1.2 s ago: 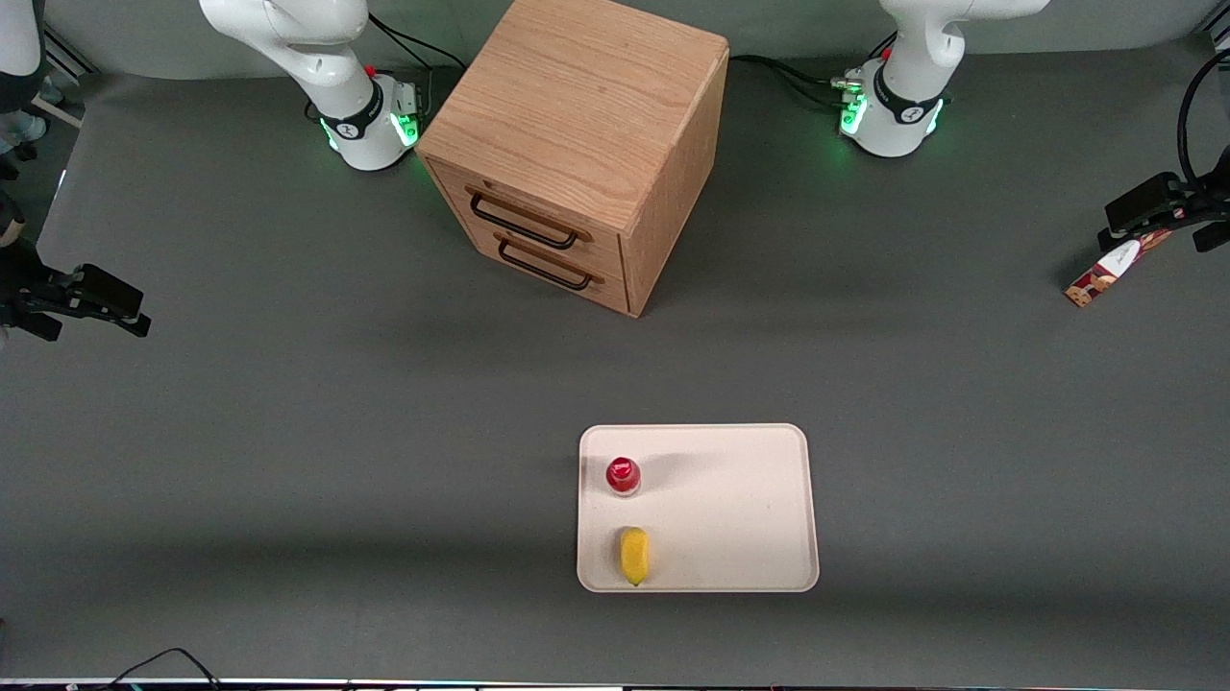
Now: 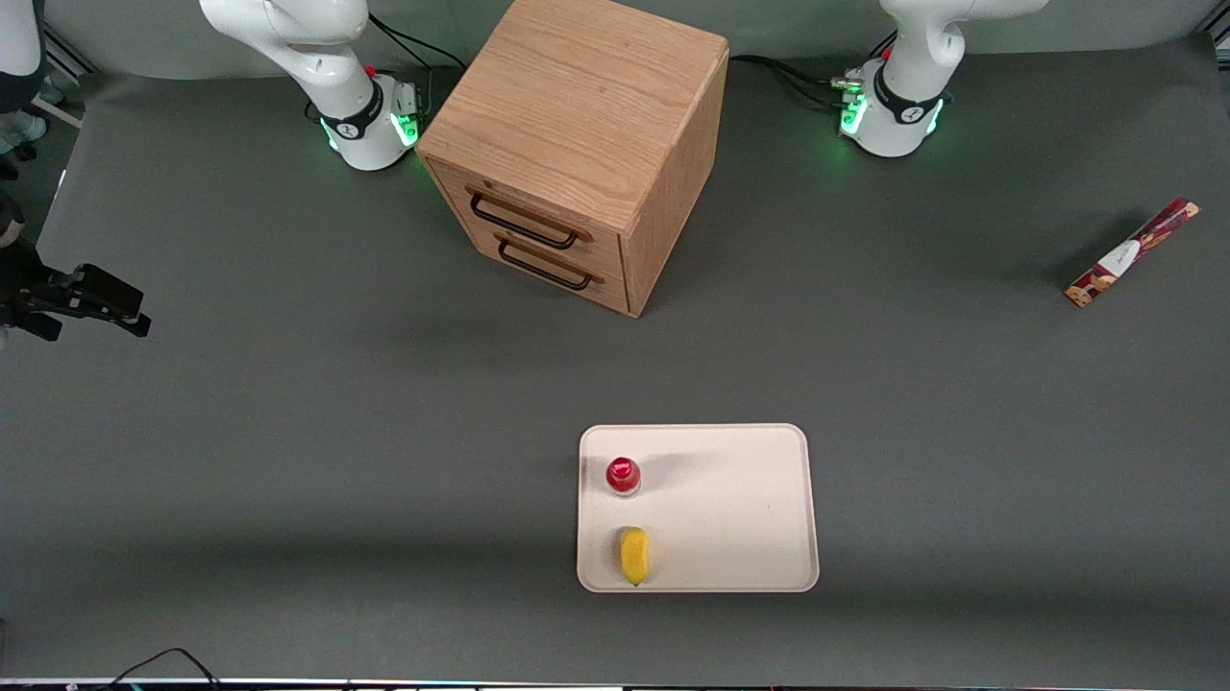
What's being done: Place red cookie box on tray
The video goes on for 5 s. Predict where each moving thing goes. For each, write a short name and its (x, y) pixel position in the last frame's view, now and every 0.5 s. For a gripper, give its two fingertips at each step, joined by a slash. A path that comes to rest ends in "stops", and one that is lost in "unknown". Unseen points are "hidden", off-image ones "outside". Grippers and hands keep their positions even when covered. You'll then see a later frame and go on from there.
red cookie box: (1132, 253) (1132, 253) (1132, 253) (1132, 253) (1131, 254) (1126, 262) (1124, 284) (1122, 323) (1020, 384) (918, 445) (816, 506)
gripper: outside (1212, 202)/outside (1153, 216)/(1206, 246) (1142, 215)/(1192, 245) (1128, 219)/(1170, 245) (1140, 240)/(1143, 242) (1137, 264)/(1139, 265) (1147, 301)/(1149, 303) (1074, 356)/(1077, 356) (924, 433)/(927, 433) (810, 490)/(812, 490)

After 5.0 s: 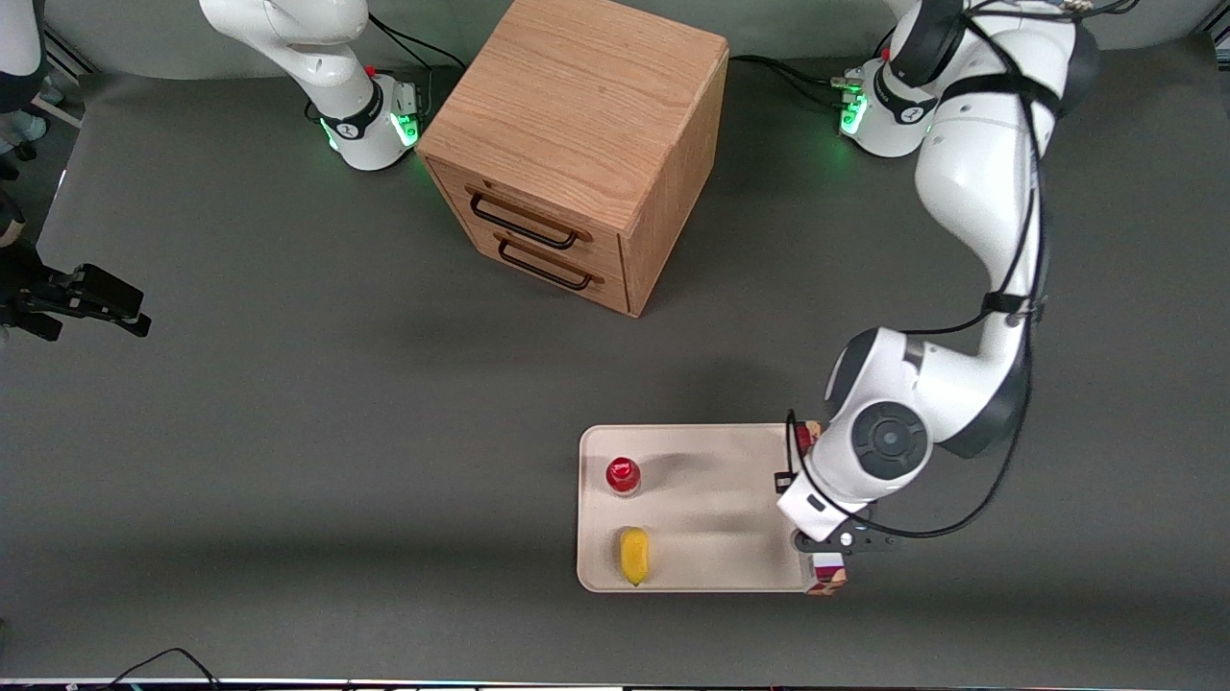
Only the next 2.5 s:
red cookie box: (815, 507) (795, 501) stops
gripper: (809, 490)/(811, 490) (787, 486)/(790, 486) (776, 489)/(811, 487) (836, 478)/(905, 478) (981, 377)/(1064, 377) (1068, 281)/(1155, 280)

